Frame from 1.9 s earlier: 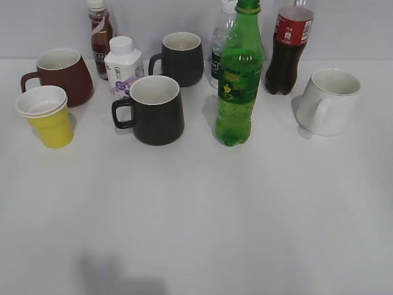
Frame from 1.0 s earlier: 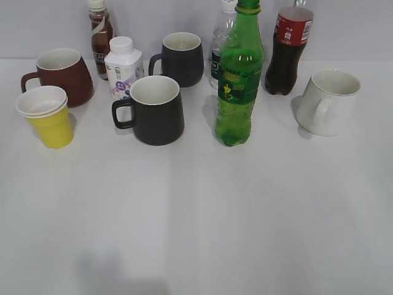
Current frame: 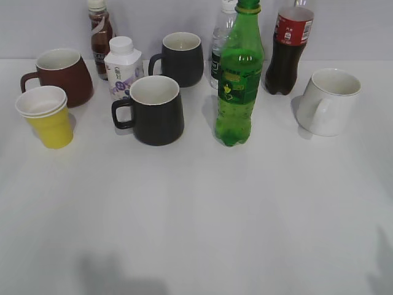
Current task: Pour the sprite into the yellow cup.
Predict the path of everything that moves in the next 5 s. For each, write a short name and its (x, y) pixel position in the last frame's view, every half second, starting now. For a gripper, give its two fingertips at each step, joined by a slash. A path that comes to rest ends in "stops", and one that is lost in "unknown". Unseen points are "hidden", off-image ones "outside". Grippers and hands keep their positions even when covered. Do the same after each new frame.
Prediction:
yellow paper cup: (47, 116) (47, 116) (47, 116) (47, 116) (48, 113) (50, 107) (50, 118) (76, 134) (103, 129) (130, 122) (154, 127)
green Sprite bottle: (239, 76) (239, 76) (239, 76) (239, 76) (239, 76) (239, 76) (239, 76) (239, 76) (234, 70) (229, 63) (222, 65)
robot's left gripper: outside outside outside (10, 129)/(43, 130) (35, 121)/(66, 125) (52, 106)/(76, 109) (56, 115)/(75, 118) (90, 129)/(104, 141) (126, 150)/(137, 166) (153, 120)/(165, 135) (173, 125)/(184, 142)
robot's right gripper: outside outside (349, 83)/(392, 70) (325, 85)/(367, 71) (324, 83)/(366, 70) (312, 92)/(353, 78) (254, 102)/(288, 88) (223, 99)/(256, 86) (215, 92)/(238, 84) (219, 78)/(240, 60) (219, 80)/(230, 51)

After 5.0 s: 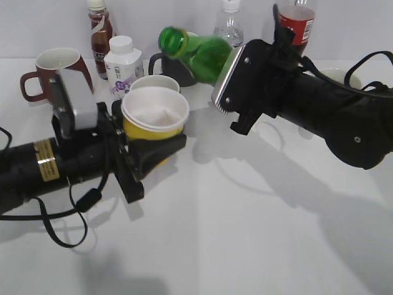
yellow paper cup: (154, 126) (158, 134) (160, 139) (161, 142) (163, 148) (161, 152) (161, 151) (161, 151) (161, 151) (161, 152) (142, 132)
green Sprite bottle: (222, 65) (221, 72) (222, 75) (226, 73) (225, 71) (226, 71) (226, 70) (226, 70) (226, 70) (226, 68) (231, 56)
robot's left gripper: (171, 122)/(182, 139) (176, 135)/(186, 152) (175, 135)/(186, 152) (177, 139)/(188, 156) (179, 145)/(188, 162) (177, 152)/(187, 170) (177, 147)/(186, 165) (177, 147)/(186, 165) (177, 148)/(186, 165) (176, 149)/(186, 167) (171, 131)/(182, 147)
robot's right gripper: (218, 79)/(231, 51) (221, 80)/(228, 51) (231, 77)/(235, 48) (229, 71)/(231, 41) (226, 68)/(228, 38) (226, 67)/(227, 38) (227, 67)/(227, 38) (227, 67)/(226, 38) (227, 66)/(226, 37) (227, 66)/(226, 37) (223, 71)/(235, 42)

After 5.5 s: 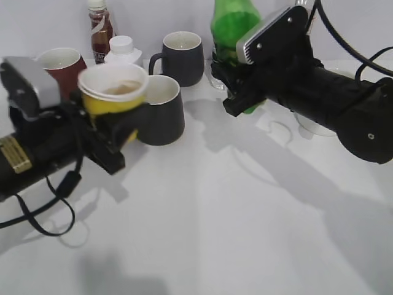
yellow paper cup: (114, 102) (45, 81) (60, 94) (74, 104) (74, 106) (73, 109) (68, 117) stops
green Sprite bottle: (239, 41) (247, 38) (249, 47) (249, 50) (249, 50) (249, 50) (245, 66) (244, 68) (243, 70) stops
robot's left gripper: (132, 97)/(147, 109) (55, 76)/(74, 81) (66, 95)/(83, 99) (82, 103)/(99, 108) (78, 106)/(102, 112) (76, 110)/(103, 118) (59, 115)/(89, 123) (57, 129)/(87, 138) (39, 141)/(70, 146) (5, 162)/(37, 156) outside
robot's right gripper: (218, 65)/(239, 46) (220, 58)/(243, 44) (224, 66)/(247, 54) (224, 67)/(247, 56) (224, 67)/(247, 56) (224, 67)/(247, 55) (220, 84)/(242, 74) (216, 87)/(241, 76) (223, 102)/(251, 92) (235, 126)/(265, 118) (298, 168)/(334, 156)

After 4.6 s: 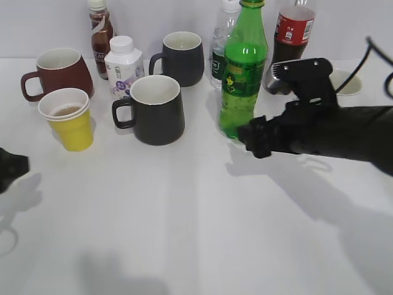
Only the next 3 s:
robot's left gripper: outside/(22, 163) outside outside stops
robot's right gripper: (244, 134)/(274, 125) (332, 188)/(370, 172) outside outside stops

